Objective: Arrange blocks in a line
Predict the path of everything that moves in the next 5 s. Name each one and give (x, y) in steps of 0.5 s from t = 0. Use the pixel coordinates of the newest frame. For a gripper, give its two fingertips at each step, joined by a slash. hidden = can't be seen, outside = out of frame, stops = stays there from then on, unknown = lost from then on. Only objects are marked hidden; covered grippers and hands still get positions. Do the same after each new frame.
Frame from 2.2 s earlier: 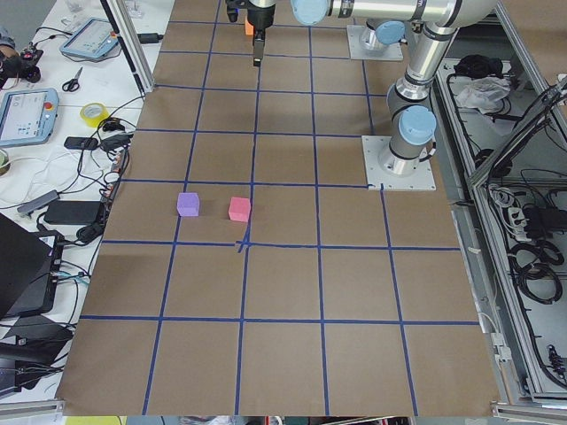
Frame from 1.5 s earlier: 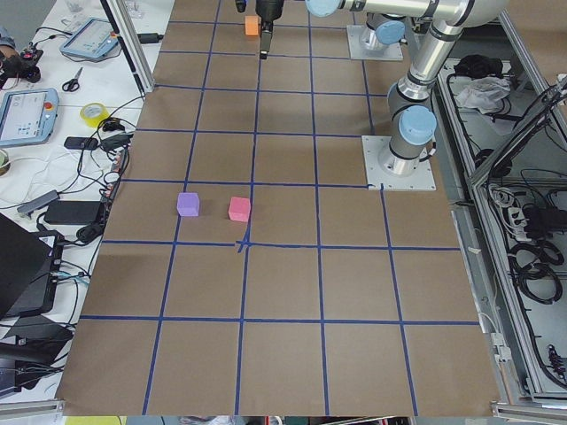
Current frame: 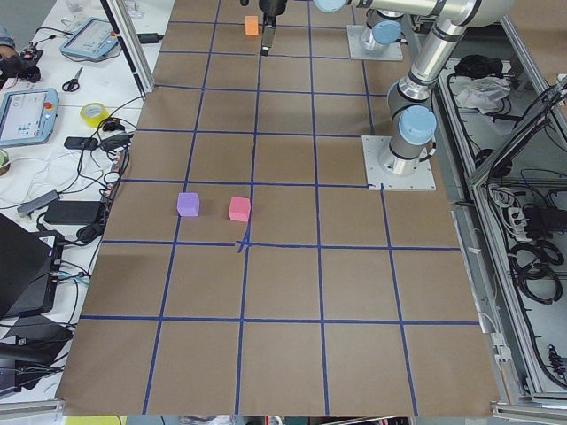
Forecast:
orange cube: (252, 26) (252, 26) (252, 26) (252, 26) (252, 26) (252, 26) (252, 26) (252, 26) (252, 26) (249, 28) (243, 34)
robot's left gripper: (264, 56)/(265, 39) (265, 57)/(266, 40) (270, 62)/(271, 44) (271, 65)/(272, 48) (275, 62)/(276, 45) (271, 64)/(271, 47) (265, 74)/(265, 57) (266, 80)/(266, 63) (268, 82)/(268, 65) (267, 79)/(267, 62) (263, 78)/(263, 61)
robot's right gripper: outside outside outside (249, 7)/outside (253, 21)/(252, 10) (253, 23)/(252, 13) (252, 25)/(252, 15) (253, 30)/(253, 21) (252, 31)/(252, 24) (250, 27)/(251, 21) (243, 36)/(245, 29)

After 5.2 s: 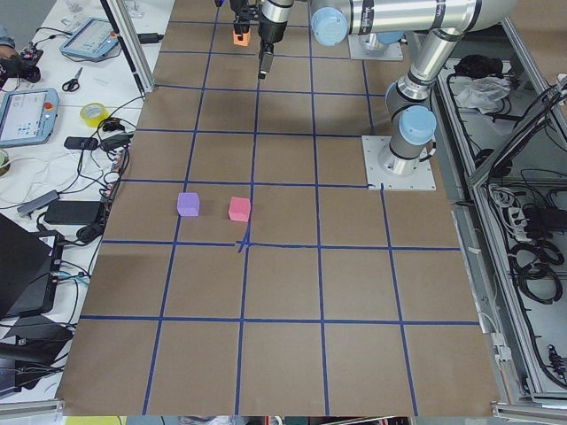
orange cube: (241, 36) (236, 54) (231, 71) (228, 81) (228, 85) (227, 89) stops
robot's right gripper: (241, 43)/(244, 36) (235, 66)/(238, 59) (230, 82)/(232, 74) (226, 90)/(227, 82) (227, 95)/(228, 88) (228, 97)/(229, 89) (227, 97)/(230, 85) (227, 85)/(232, 73) (236, 44)/(239, 32) (253, 0)/outside (271, 3)/outside

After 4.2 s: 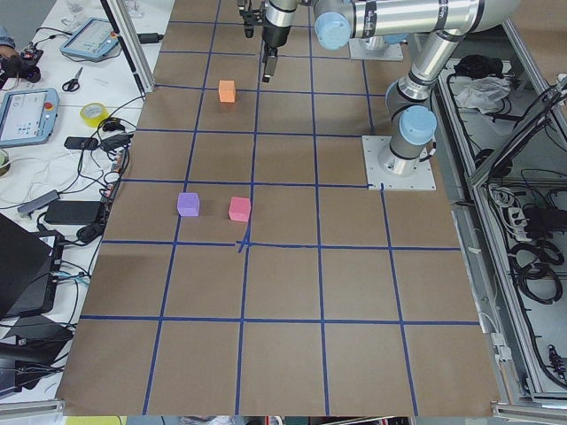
orange cube: (227, 91) (227, 91) (227, 91) (227, 91) (227, 91) (227, 91) (227, 91) (226, 91) (223, 89) (221, 95) (225, 128)
robot's left gripper: (265, 83)/(265, 65) (265, 86)/(265, 69) (259, 89)/(259, 71) (227, 85)/(229, 68) (211, 86)/(211, 70) (213, 92)/(211, 76) (219, 94)/(217, 79) (226, 101)/(224, 87) (226, 98)/(224, 89) (219, 102)/(217, 93) (221, 134)/(221, 122)
robot's right gripper: (243, 18)/(245, 7) outside (271, 4)/outside outside outside stops

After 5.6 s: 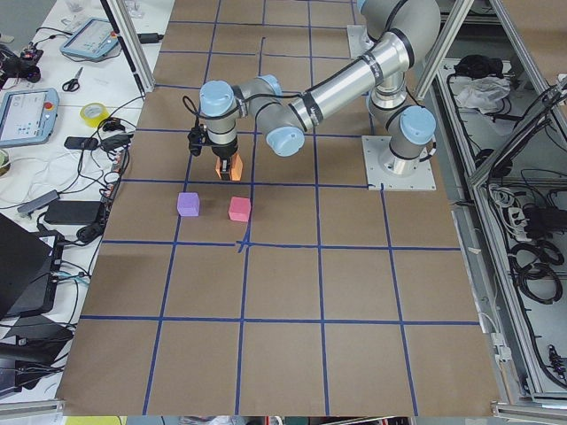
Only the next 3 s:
orange cube: (229, 167) (221, 183) (217, 194) (214, 202) (215, 204) stops
robot's left gripper: (228, 180)/(229, 166) (220, 196)/(221, 182) (216, 205)/(217, 192) (213, 211)/(215, 198) (215, 215)/(216, 201) (219, 201)/(221, 180) (241, 129)/(243, 108)

